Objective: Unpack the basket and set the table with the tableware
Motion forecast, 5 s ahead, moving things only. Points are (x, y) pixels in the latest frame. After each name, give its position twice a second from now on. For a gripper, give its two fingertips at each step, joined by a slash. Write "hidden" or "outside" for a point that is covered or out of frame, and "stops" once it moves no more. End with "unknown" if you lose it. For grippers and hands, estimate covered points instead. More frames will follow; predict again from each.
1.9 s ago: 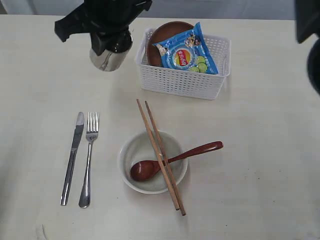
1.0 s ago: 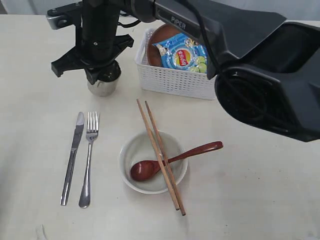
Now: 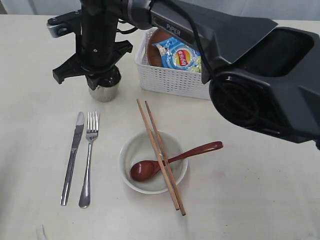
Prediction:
stainless steel cup: (104, 82) (98, 83) (95, 84) stops
robot's right gripper: (91, 87)/(93, 86) (81, 87)/(98, 78) (44, 42)/(69, 36) (132, 74)/(157, 64) (272, 80)/(274, 80) (243, 61)/(244, 61) (212, 30)/(228, 34) (196, 42)/(211, 40) (187, 52)/(202, 49) (188, 54)/(203, 52) (196, 56)/(196, 56)

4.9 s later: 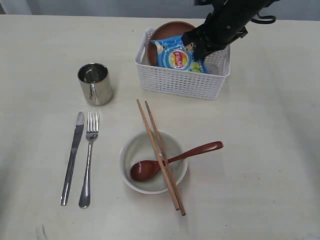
blue Lay's chip bag: (179, 57) (187, 33) (292, 15) (303, 75) (310, 111) stops
round brown plate: (176, 49) (176, 49) (176, 49) (176, 49) (176, 49) (176, 49) (177, 49) (175, 52) (171, 57) (183, 38) (191, 17)
robot's right gripper: (195, 58)/(196, 58) (204, 26)/(204, 26) (318, 9)/(318, 9) outside (294, 25)/(311, 38) (200, 37)/(218, 41) (195, 57)/(210, 56) (190, 53)/(205, 50) (187, 51)/(192, 50) (194, 37)/(198, 36) outside

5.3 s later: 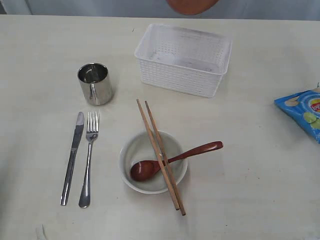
round brown plate: (193, 1) (292, 35) (252, 95) (216, 88) (192, 87) (171, 90) (164, 93) (161, 99) (156, 101) (154, 102) (153, 102)
white plastic basket: (183, 60) (183, 60) (180, 58) (170, 48) (162, 40) stops
robot's right gripper: outside outside (280, 90)/(285, 93) (238, 69)/(243, 71) (218, 84)/(222, 86) (193, 88)/(198, 89) (189, 88)/(193, 90) (181, 85)/(200, 90) (204, 95)/(219, 97) (261, 75)/(262, 75) (311, 106)/outside

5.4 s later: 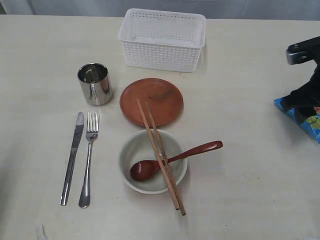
blue Lay's chip bag: (310, 111) (310, 112) (301, 110) (263, 80) (191, 67) (152, 77) (148, 82) (146, 86) (146, 94) stops
robot's right gripper: (300, 121)/outside (302, 136)/outside (316, 133)/(316, 133) (286, 91)/(286, 91) (206, 80)/(206, 80) (167, 92)/(167, 92) (163, 96)/(163, 96) (162, 97)/(163, 95) (158, 94)/(172, 78) (167, 23)/(168, 22) outside

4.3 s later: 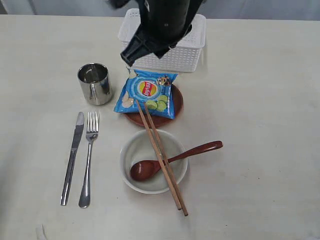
robot's right gripper: (157, 56)/(170, 44) outside outside stops

